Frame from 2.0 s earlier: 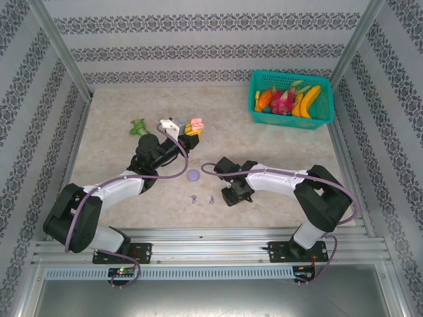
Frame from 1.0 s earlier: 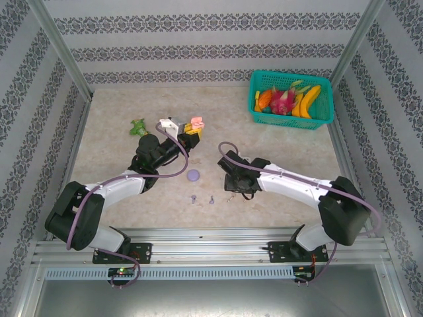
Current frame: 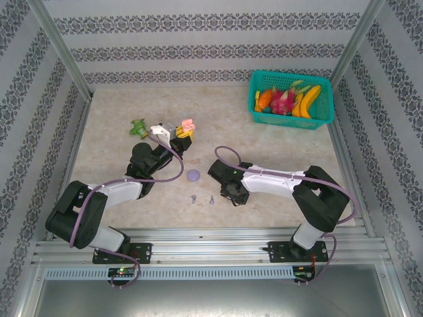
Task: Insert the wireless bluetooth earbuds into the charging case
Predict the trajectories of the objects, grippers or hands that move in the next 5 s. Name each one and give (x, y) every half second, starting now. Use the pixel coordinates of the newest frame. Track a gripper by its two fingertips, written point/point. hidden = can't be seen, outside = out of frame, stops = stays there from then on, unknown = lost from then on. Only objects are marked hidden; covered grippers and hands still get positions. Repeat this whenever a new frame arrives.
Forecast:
robot's right gripper: (230, 194)/(238, 198) (231, 196)/(237, 199) (231, 196)/(237, 198) (233, 196)/(236, 197) (233, 193)/(235, 193) (230, 191)/(232, 191) (228, 192)/(233, 192) (229, 190)/(235, 190) stops

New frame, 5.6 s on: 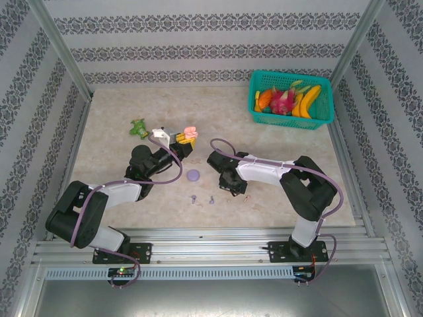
pink charging case: (190, 133) (190, 133) (190, 132) (190, 132) (189, 132) (189, 131) (189, 131) (189, 131) (190, 131) (191, 131) (201, 137)
robot's left gripper: (191, 136)/(194, 138) (191, 136)/(194, 138) (191, 135)/(193, 138) (191, 135)/(193, 138) (190, 135)/(193, 137) (190, 135)/(193, 137) (190, 135)/(193, 137) (190, 134)/(193, 136) (190, 134)/(193, 136) (191, 135)/(194, 137) (203, 143)/(205, 147)
robot's right gripper: (230, 188)/(234, 189) (223, 184)/(227, 183) (227, 189)/(231, 188) (227, 191)/(232, 189) (221, 188)/(234, 186) (224, 186)/(234, 188) (224, 190)/(233, 191) (225, 190)/(231, 190) (226, 190)/(229, 190) (234, 182)/(237, 182) (245, 151)/(248, 151)

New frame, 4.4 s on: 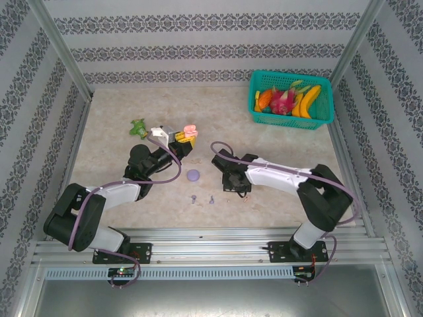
pink charging case: (190, 131) (198, 137) (210, 137) (213, 130) (216, 124) stops
robot's left gripper: (191, 135)/(194, 137) (199, 140)/(201, 143) (210, 141)/(213, 144) (215, 127)/(218, 131) stops
robot's right gripper: (233, 187)/(236, 187) (244, 159)/(246, 159) (237, 126)/(240, 127) (223, 121)/(226, 122) (219, 118)/(221, 119) (218, 120)/(221, 121) (218, 120)/(220, 121) (217, 121)/(219, 121) (215, 123)/(217, 123) (210, 124)/(219, 124) (216, 120)/(228, 121)

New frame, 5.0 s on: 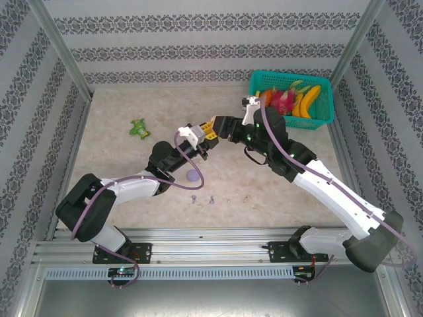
pink charging case: (215, 124) (213, 125) (210, 126) (210, 128) stops
robot's left gripper: (218, 126)/(221, 129) (214, 128)/(217, 132) (210, 131)/(213, 134) stops
robot's right gripper: (215, 120)/(228, 121) (253, 169)/(266, 174) (251, 193)/(263, 201) (245, 193)/(255, 200) (243, 194)/(249, 199) (242, 195)/(247, 197) (242, 191)/(249, 193) (244, 189)/(252, 192) (241, 192)/(250, 195) (252, 193)/(261, 196) (249, 191)/(260, 197)

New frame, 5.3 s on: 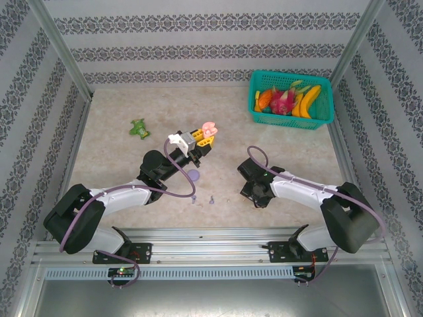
pink charging case: (210, 129) (210, 130) (210, 130) (210, 130) (210, 130) (210, 130) (210, 130) (210, 130) (210, 131) (214, 136) (219, 132)
pink earbud: (208, 130) (208, 131) (208, 131) (208, 131) (208, 131) (208, 131) (208, 131) (208, 131) (208, 132) (212, 136) (217, 133)
robot's left gripper: (210, 133)/(213, 136) (210, 133)/(213, 137) (210, 133)/(213, 136) (210, 133)/(213, 136) (210, 133)/(213, 136) (210, 133)/(213, 136) (210, 133)/(213, 136) (210, 133)/(213, 136) (210, 134)/(213, 137) (215, 140)/(217, 145) (219, 136)/(221, 140)
robot's right gripper: (248, 194)/(257, 200) (245, 193)/(252, 198) (247, 194)/(251, 198) (244, 191)/(246, 192) (239, 188)/(242, 188) (237, 190)/(243, 190) (236, 191)/(242, 191) (238, 190)/(241, 190) (244, 174)/(246, 175) (251, 135)/(254, 136) (240, 118)/(242, 118)

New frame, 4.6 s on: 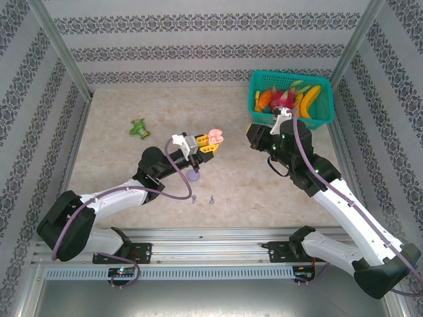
pink charging case: (215, 137) (219, 131) (219, 128) (219, 126) (220, 125) (221, 126) (223, 132) (225, 138) hidden hidden hidden
pink earbud: (213, 137) (217, 132) (217, 129) (217, 127) (218, 126) (218, 125) hidden hidden hidden hidden hidden
robot's left gripper: (216, 140)/(218, 144) (220, 135)/(222, 139) (221, 130)/(223, 134) (221, 130)/(223, 133) (221, 129)/(223, 133) (221, 128)/(223, 132) (223, 136)/(225, 140) (225, 140)/(227, 143) (232, 137)/(234, 140) (237, 147)/(239, 146) (231, 155)/(237, 154)
robot's right gripper: (249, 128)/(252, 129) (238, 118)/(239, 118) (227, 121)/(228, 121) (227, 122)/(228, 122) (224, 124)/(227, 124) (233, 121)/(242, 122) (226, 105)/(231, 106) (223, 126)/(225, 127) (245, 138)/(251, 141) (251, 155)/(258, 159) (249, 155)/(259, 160)

